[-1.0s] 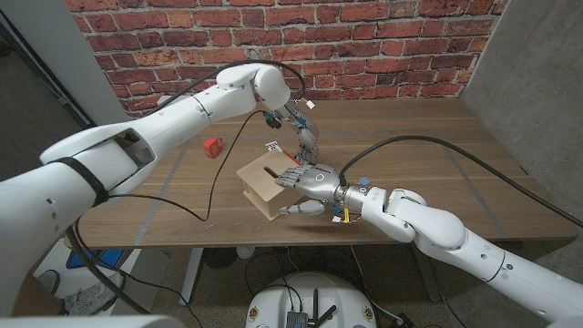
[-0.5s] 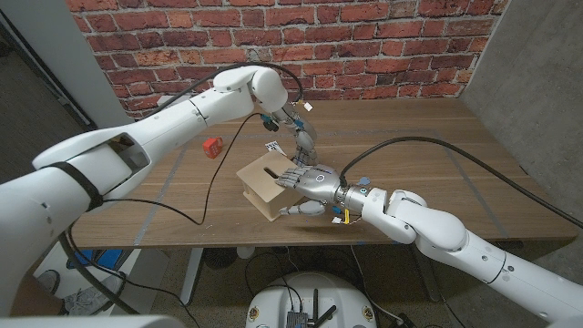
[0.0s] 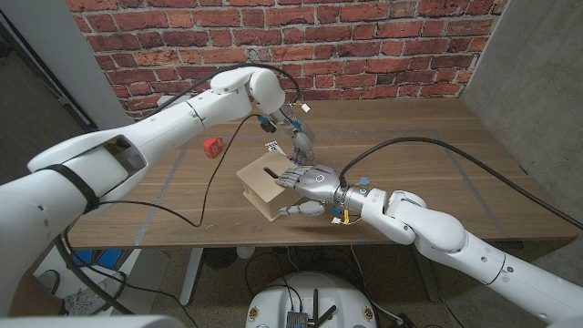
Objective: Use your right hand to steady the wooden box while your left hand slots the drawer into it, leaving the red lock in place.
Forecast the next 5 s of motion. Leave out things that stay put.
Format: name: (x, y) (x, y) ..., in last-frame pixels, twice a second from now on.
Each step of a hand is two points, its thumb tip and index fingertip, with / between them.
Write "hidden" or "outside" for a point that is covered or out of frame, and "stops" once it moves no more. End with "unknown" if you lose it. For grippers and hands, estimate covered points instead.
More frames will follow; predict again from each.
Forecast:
left robot hand: (301, 168)/(292, 161) (300, 168)/(292, 161) (300, 168)/(291, 161) (301, 167)/(292, 161) (305, 163)/(296, 161) (311, 156)/(301, 159) (316, 151)/(305, 155) (317, 146)/(307, 150) (316, 141)/(308, 144) (315, 134)/(308, 138) (313, 124)/(307, 128)
right robot hand: (279, 211)/(275, 181) (278, 211)/(274, 181) (278, 211)/(273, 181) (278, 211)/(274, 181) (278, 212)/(274, 181) (279, 212)/(274, 181) (280, 212)/(275, 182) (282, 210)/(278, 181) (282, 202)/(281, 176) (283, 193)/(283, 166) (288, 180)/(289, 151)

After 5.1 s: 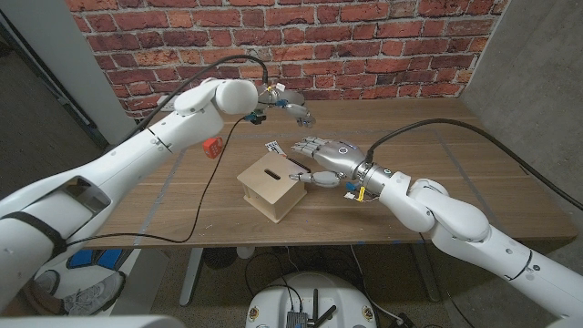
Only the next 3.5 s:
left robot hand: (312, 122)/(307, 126) (302, 109)/(305, 115) (289, 103)/(297, 106) (276, 98)/(285, 99) (263, 96)/(273, 95) (253, 101)/(263, 97) (244, 109)/(251, 100) (239, 115)/(245, 106)
right robot hand: (290, 177)/(291, 148) (296, 162)/(301, 136) (305, 147)/(312, 124) (313, 136)/(320, 117) (322, 126)/(330, 110) (335, 116)/(343, 105) (346, 109)/(353, 103) (358, 108)/(362, 106)

